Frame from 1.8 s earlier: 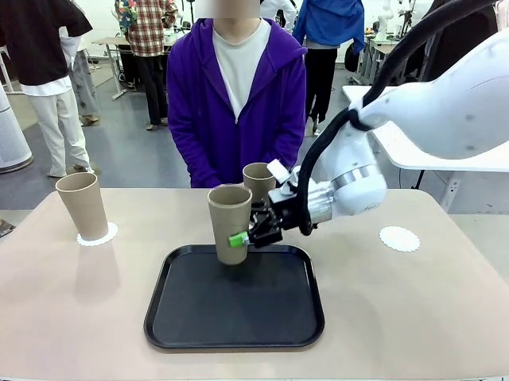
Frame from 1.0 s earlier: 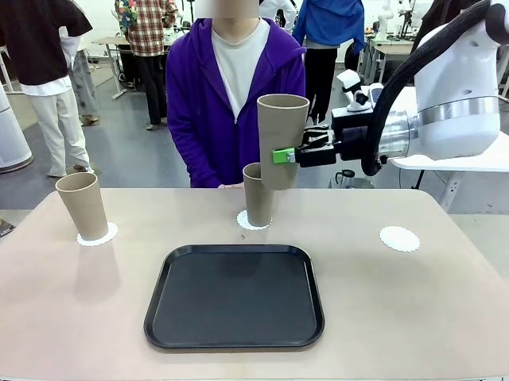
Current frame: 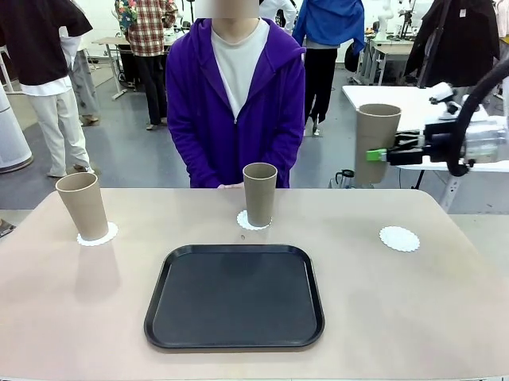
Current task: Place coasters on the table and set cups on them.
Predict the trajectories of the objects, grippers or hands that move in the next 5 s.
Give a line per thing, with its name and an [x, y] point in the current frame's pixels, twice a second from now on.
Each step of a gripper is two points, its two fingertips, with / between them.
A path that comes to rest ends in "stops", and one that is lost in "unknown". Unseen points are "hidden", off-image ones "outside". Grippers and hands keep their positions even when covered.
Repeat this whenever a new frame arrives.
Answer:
tall tan cup: [375, 143] [408, 147] [429, 152] [435, 157] [429, 166] [421, 180] [411, 198] [408, 204] [412, 206] stops
robot's right gripper: [370, 145]/[367, 155] [405, 148]/[402, 157] [426, 156]/[423, 164] [428, 157]/[425, 166] [426, 159]/[422, 168] [413, 184]/[409, 198] [403, 199]/[401, 213] [400, 204]/[399, 217] [407, 206]/[406, 219] [405, 209]/[405, 222] [404, 209]/[404, 222]

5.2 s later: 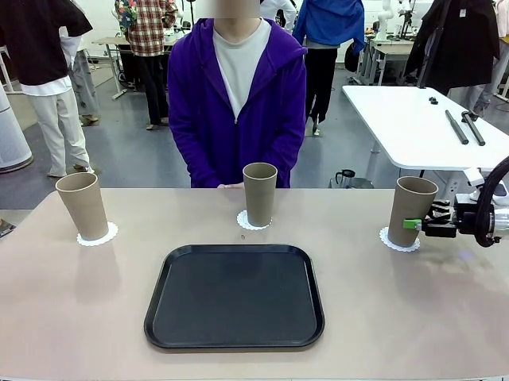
robot's right gripper: [403, 210]/[403, 223] [404, 210]/[404, 223] [405, 211]/[405, 225] [405, 218]/[407, 234] [411, 225]/[412, 242] [444, 230]/[445, 247] outside/[492, 197] [487, 173]/[458, 187] [480, 162]/[446, 178] stops

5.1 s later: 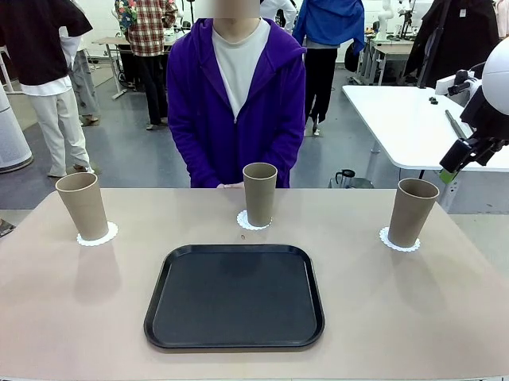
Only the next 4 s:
robot's right gripper: [479, 163]/[446, 178] [487, 167]/[454, 180] outside outside outside stops

